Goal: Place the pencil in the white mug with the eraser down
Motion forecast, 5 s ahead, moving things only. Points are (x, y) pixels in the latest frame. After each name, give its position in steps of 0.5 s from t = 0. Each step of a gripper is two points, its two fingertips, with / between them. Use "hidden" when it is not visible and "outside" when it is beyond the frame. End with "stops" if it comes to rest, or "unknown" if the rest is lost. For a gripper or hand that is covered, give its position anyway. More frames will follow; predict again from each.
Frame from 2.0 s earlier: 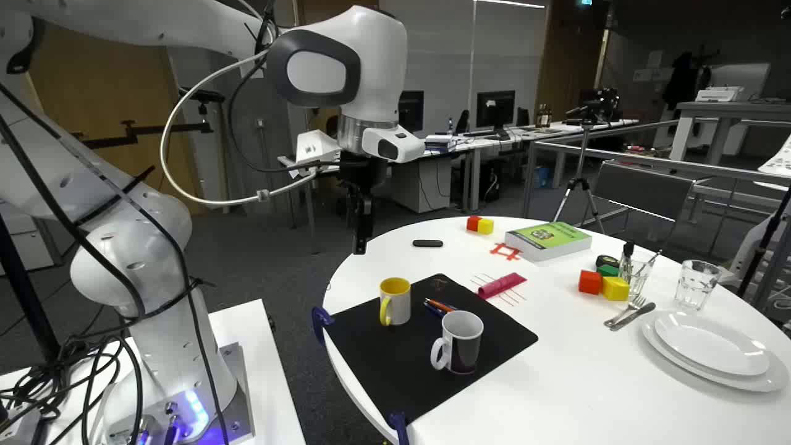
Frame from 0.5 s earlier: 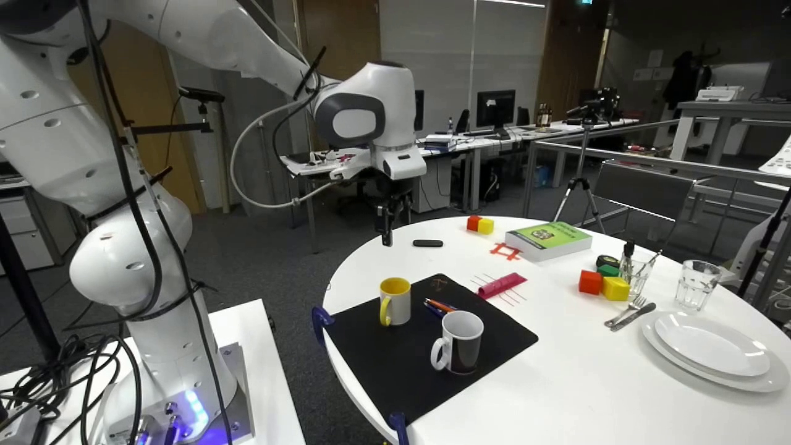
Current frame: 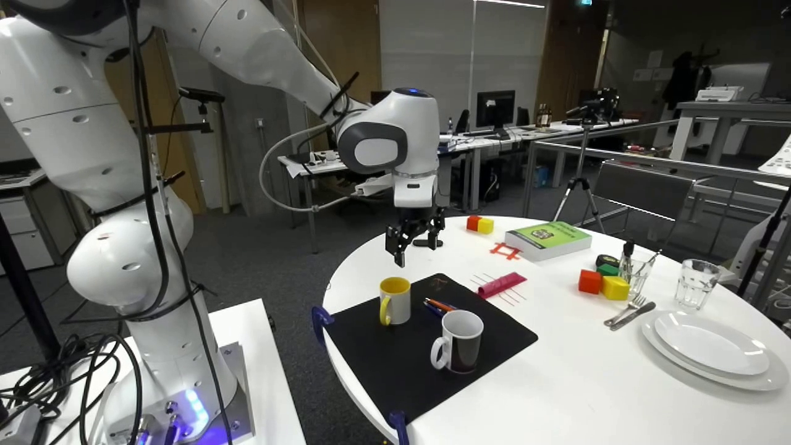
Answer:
gripper: (403, 266)/(432, 250) (411, 273)/(443, 259) (414, 278)/(445, 263) (421, 292)/(448, 276) (422, 303)/(447, 287) (427, 317)/(450, 301) (428, 321)/(451, 305) (422, 329)/(444, 314) (426, 330)/(447, 315) (430, 330)/(451, 315) (433, 332)/(453, 317)

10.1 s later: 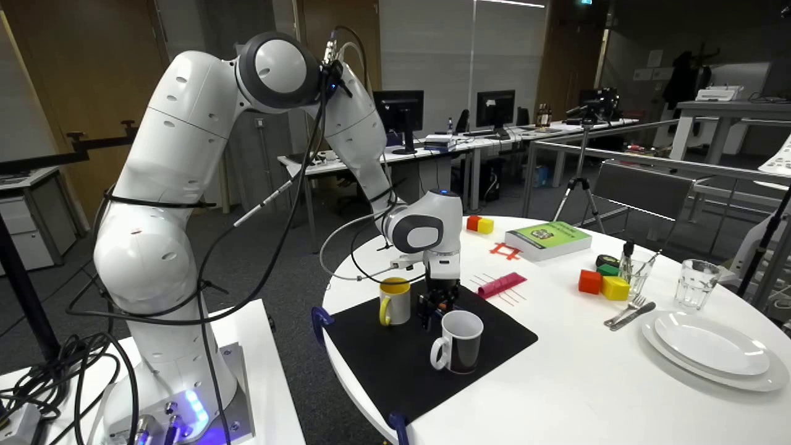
blue pencil: (447, 320) (447, 320) (447, 320) (447, 320) (447, 320) (447, 320) (438, 326) (436, 326) (442, 319) (455, 305) (460, 286)
gripper: (428, 329)/(449, 315) (427, 329)/(447, 315) (424, 330)/(445, 316) (424, 330)/(445, 316) (425, 331)/(444, 317) (426, 331)/(444, 319) (431, 331)/(437, 326) (435, 328)/(437, 327) (442, 323)/(444, 322) (456, 310)/(458, 309) (463, 285)/(465, 283)

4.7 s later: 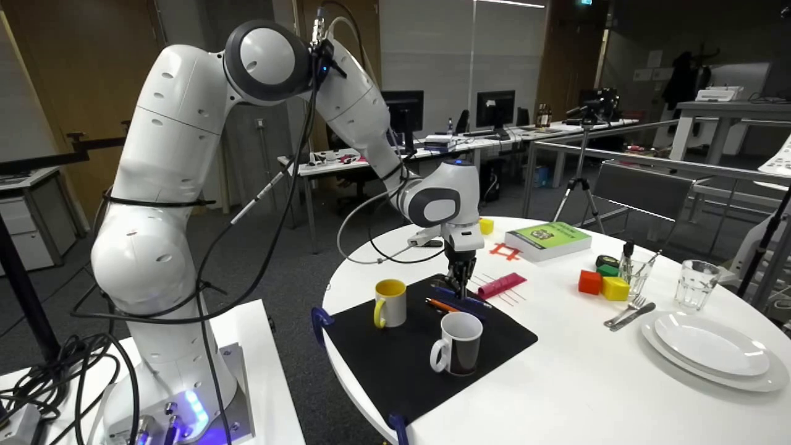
blue pencil: (461, 297) (459, 276) (438, 261) (413, 252) (400, 248) (387, 246) (379, 245) (376, 241) (371, 240) (366, 246) (371, 256)
gripper: (461, 299)/(462, 297) (460, 278)/(462, 276) (439, 264)/(440, 262) (414, 255)/(416, 253) (396, 249)/(398, 248) (386, 248)/(387, 247) (379, 248)/(381, 247) (374, 244)/(376, 242) (373, 244)/(375, 243) (364, 249)/(366, 247) (366, 257)/(369, 255)

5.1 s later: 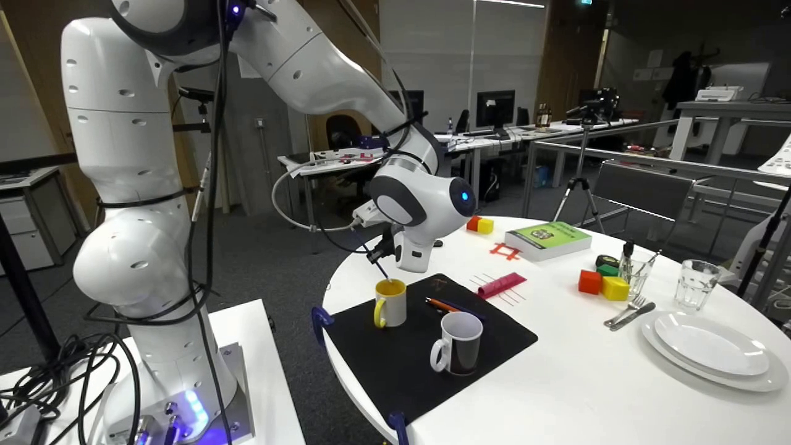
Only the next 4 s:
blue pencil: (373, 258) (382, 263) (384, 266) (382, 269) (381, 274) (383, 282) stops
gripper: (369, 259)/(371, 257) (377, 263)/(379, 262) (378, 262)/(380, 261) (375, 266)/(377, 265) (375, 273)/(377, 271) (375, 279)/(380, 275) (375, 283)/(391, 271) (391, 269)/(410, 253) (400, 266)/(419, 248)

